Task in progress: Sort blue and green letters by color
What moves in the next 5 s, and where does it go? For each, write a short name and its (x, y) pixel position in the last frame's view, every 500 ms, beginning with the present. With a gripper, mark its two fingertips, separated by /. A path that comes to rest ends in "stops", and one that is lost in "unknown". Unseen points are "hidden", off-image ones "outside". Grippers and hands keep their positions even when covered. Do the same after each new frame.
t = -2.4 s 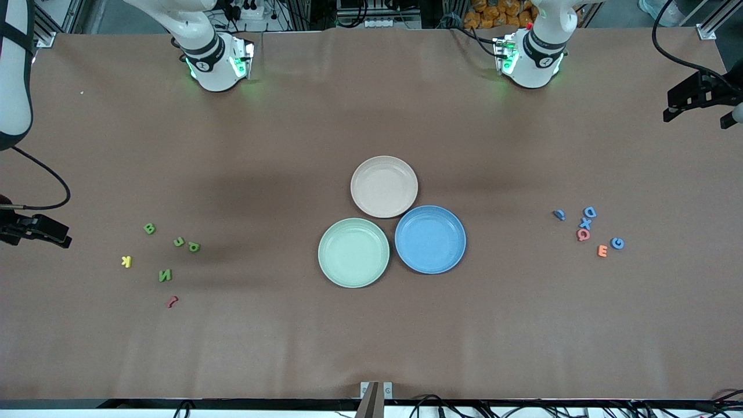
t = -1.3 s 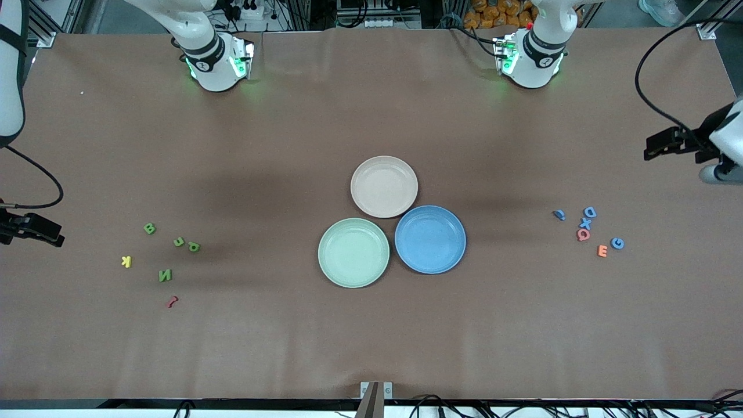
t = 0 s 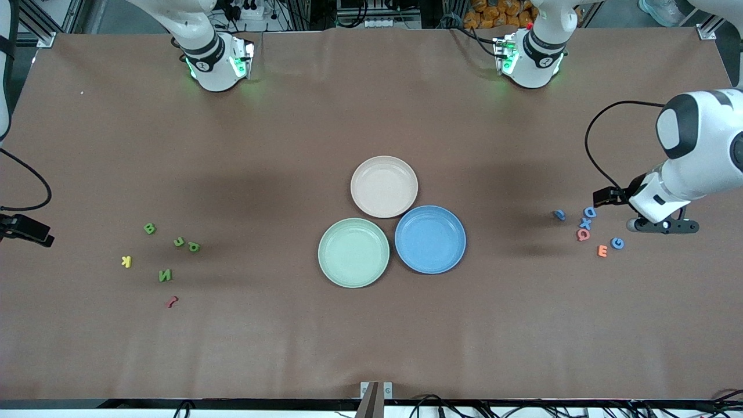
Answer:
robot's left gripper: (596, 205)/(631, 206) (587, 218)/(621, 219) (578, 222)/(607, 211) (572, 224)/(596, 209) (560, 219)/(582, 203) (550, 221)/(572, 205) (549, 222)/(566, 209) (556, 219)/(558, 218) (547, 227)/(549, 225) (510, 236)/(512, 234) (456, 237)/(458, 235)
robot's right gripper: (4, 239)/(50, 243) (24, 244)/(70, 246) (21, 238)/(70, 238) (43, 230)/(90, 229) (71, 242)/(112, 241) (86, 256)/(122, 256) (93, 267)/(127, 267) (119, 272)/(148, 270) (142, 273)/(166, 271) (153, 274)/(174, 272) (156, 277)/(168, 276)

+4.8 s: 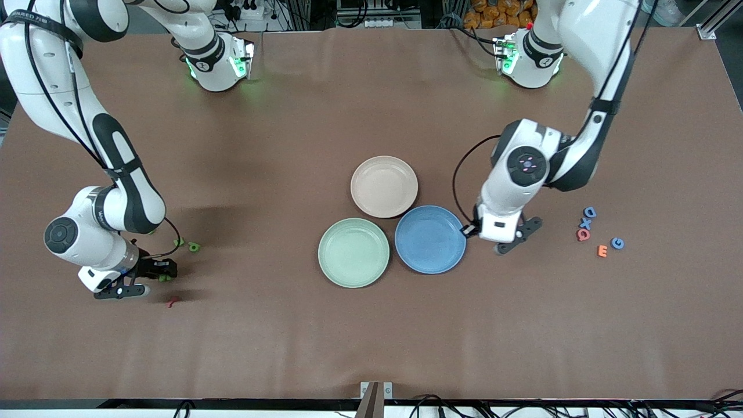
green letter N: (165, 275) hidden hidden hidden hidden hidden hidden (346, 259) stops
robot's left gripper: (472, 232)/(475, 230) (442, 240)/(445, 238) (435, 246)/(455, 232) (466, 245)/(493, 229) (530, 227)/(559, 216) (590, 214)/(621, 209) (580, 216)/(611, 214) (576, 221)/(608, 225) (578, 221)/(609, 225) (584, 225)/(599, 227) (583, 228)/(594, 229)
robot's right gripper: (155, 276)/(174, 274) (158, 278)/(169, 277) (191, 283)/(202, 284) (290, 265)/(301, 268) (338, 248)/(348, 251) (336, 250)/(352, 256) (324, 250)/(355, 260) (234, 255)/(267, 261) (176, 246)/(209, 247) (168, 246)/(196, 247) (177, 243)/(198, 243)

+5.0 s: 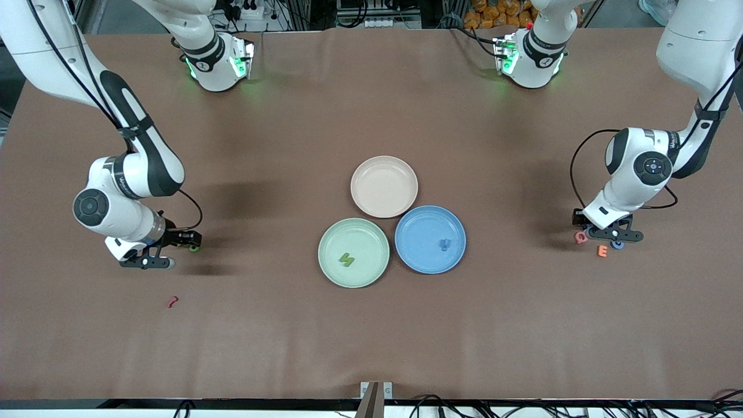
green letter P: (194, 247) (194, 247) (194, 247) (194, 247) (194, 247) (194, 247) (193, 248) (222, 250) (287, 250) (338, 248) (349, 247)
blue letter X: hidden (560, 239) (521, 237) (482, 236) (461, 237) (445, 238) stops
robot's left gripper: (583, 228)/(594, 229) (574, 236)/(585, 237) (513, 239)/(524, 238) (448, 230)/(458, 228) (434, 228)/(447, 224) (454, 230)/(483, 220) (507, 232)/(537, 221) (549, 225)/(580, 217) (594, 211)/(625, 206) (589, 212)/(618, 203) (579, 216)/(605, 206)
robot's right gripper: (177, 243)/(198, 243) (180, 240)/(198, 240) (181, 240)/(197, 241) (184, 240)/(199, 241) (186, 242)/(200, 243) (187, 242)/(200, 243) (189, 243)/(199, 244) (207, 246)/(218, 249) (284, 243)/(293, 249) (341, 238)/(351, 246) (314, 239)/(338, 257)

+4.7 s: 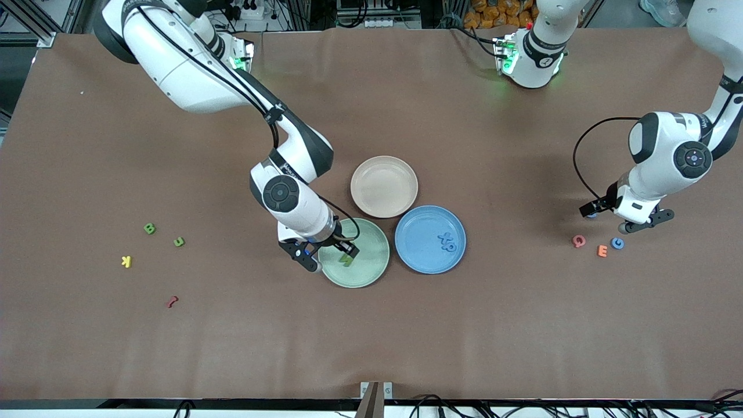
blue letter D: (590, 212) (590, 212) hidden hidden hidden hidden hidden hidden (407, 247) stops
robot's left gripper: (584, 214)/(612, 204) (580, 216)/(606, 206) (579, 217)/(604, 208) (583, 218)/(600, 212) (588, 218)/(596, 214) (553, 236)/(562, 231) (465, 236)/(473, 231) (418, 238)/(427, 233) (418, 246)/(438, 232) (460, 245)/(486, 231) (539, 242)/(568, 231)
robot's right gripper: (336, 239)/(353, 252) (280, 244)/(308, 258) (198, 247)/(230, 247) (163, 247)/(192, 236) (158, 248)/(182, 232) (164, 249)/(186, 234) (167, 247)/(185, 234) (173, 245)/(182, 238) (184, 246)/(192, 242) (260, 242)/(269, 241) (337, 231)/(345, 232)

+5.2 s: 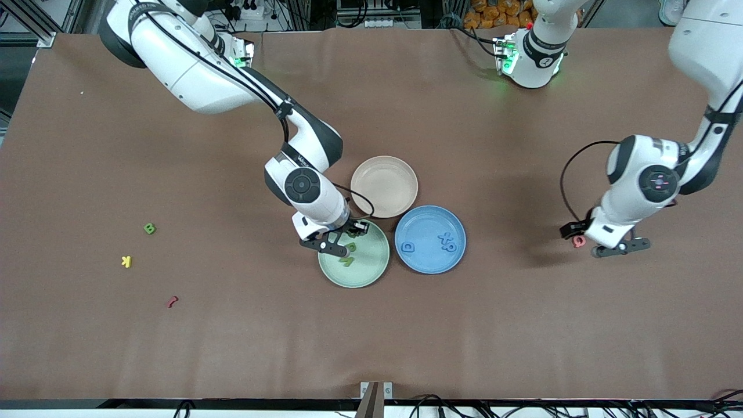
robot's left gripper: (567, 237)/(598, 231) (619, 227)/(652, 231) (616, 241)/(648, 247) (613, 241)/(644, 247) (609, 241)/(640, 247) (617, 245)/(629, 247) (613, 250)/(625, 252) (583, 258)/(595, 257) (496, 249)/(507, 247) (447, 230)/(458, 227) (430, 226)/(442, 223)
robot's right gripper: (349, 230)/(358, 232) (310, 234)/(338, 244) (195, 231)/(228, 235) (137, 233)/(168, 226) (127, 237)/(152, 224) (139, 235)/(157, 224) (136, 236)/(152, 226) (140, 235)/(152, 228) (139, 236)/(153, 227) (145, 233)/(150, 230) (148, 235)/(151, 233)

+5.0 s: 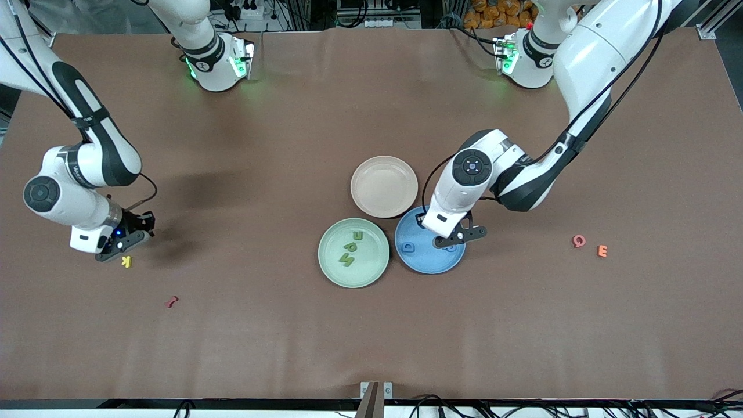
robot's left gripper: (430, 226)/(442, 223) (435, 236)/(465, 227) (532, 263)/(563, 254) (570, 246)/(605, 242) (579, 226)/(615, 225) (613, 176)/(656, 175) (639, 163)/(687, 161) (630, 158)/(677, 157) stops
robot's right gripper: (148, 235)/(151, 234) (232, 240)/(236, 240) (329, 232)/(333, 233) (348, 235)/(359, 240) (328, 242)/(354, 256) (257, 232)/(292, 243) (140, 198)/(182, 202) (90, 196)/(134, 200) (64, 194)/(108, 198) (47, 179)/(94, 180) (63, 177)/(110, 177)

